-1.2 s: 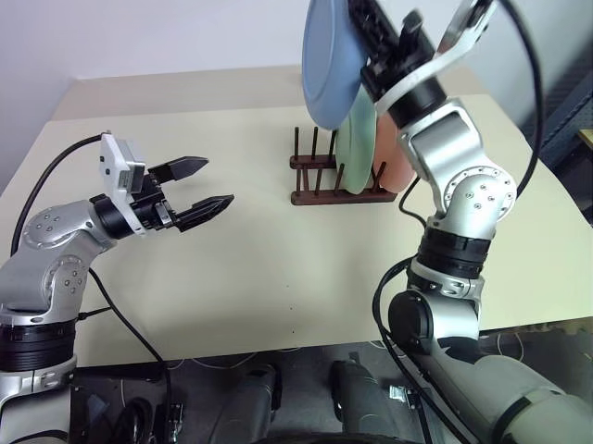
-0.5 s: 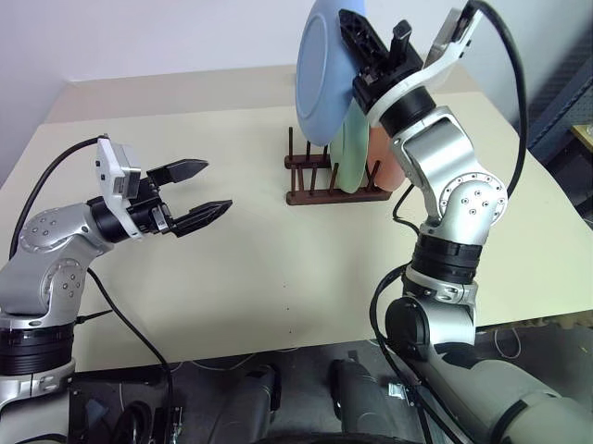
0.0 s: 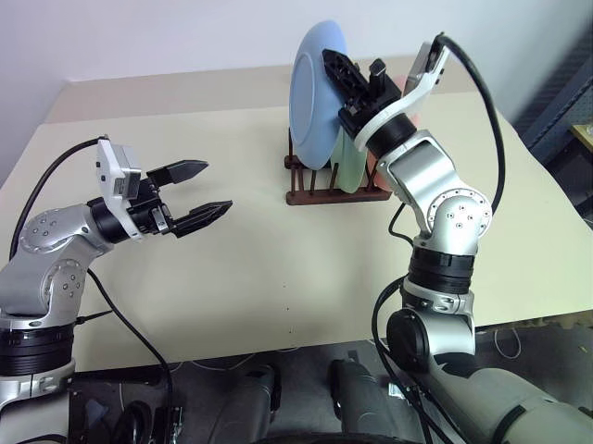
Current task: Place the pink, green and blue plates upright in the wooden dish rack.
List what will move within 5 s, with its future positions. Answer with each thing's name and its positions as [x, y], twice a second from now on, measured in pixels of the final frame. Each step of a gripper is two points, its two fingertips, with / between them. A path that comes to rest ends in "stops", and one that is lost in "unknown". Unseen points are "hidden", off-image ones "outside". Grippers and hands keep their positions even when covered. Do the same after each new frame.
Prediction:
blue plate: [318, 94] [313, 112] [314, 125] [311, 135] [305, 136] [305, 137] [306, 137] [309, 137] [317, 138] stops
green plate: [350, 134] [350, 134] [350, 134] [354, 135] [365, 136] [369, 138] [371, 139] [375, 139] stops
pink plate: [393, 134] [393, 134] [393, 134] [393, 134] [394, 134] [396, 135] [398, 135] [401, 135] [408, 137] [406, 137] [404, 136]
left gripper: [208, 164]/[233, 202] [208, 163]/[232, 201] [206, 158]/[230, 197] [202, 153]/[228, 192] [203, 153]/[229, 192] [206, 151]/[231, 190] [212, 151]/[236, 189] [221, 154]/[243, 192] stops
right gripper: [322, 51]/[327, 52] [312, 73]/[317, 74] [312, 87]/[316, 88] [308, 96]/[313, 97] [305, 82]/[312, 79] [327, 68]/[336, 62] [368, 90]/[386, 85] [373, 183]/[377, 179] [377, 192]/[382, 187] [378, 192]/[382, 188] [374, 189]/[378, 185]

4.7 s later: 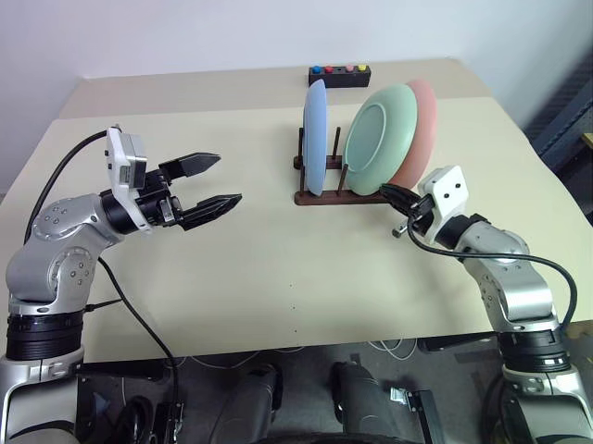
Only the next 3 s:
green plate: [380, 140] [378, 139] [378, 139] [378, 139] [364, 140] [356, 140] [358, 140]
right gripper: [379, 189]/[383, 185] [370, 189]/[374, 186] [379, 191]/[383, 188] [382, 187]/[385, 184] [370, 172]/[374, 166] [375, 138]/[387, 129] [406, 73]/[438, 61]

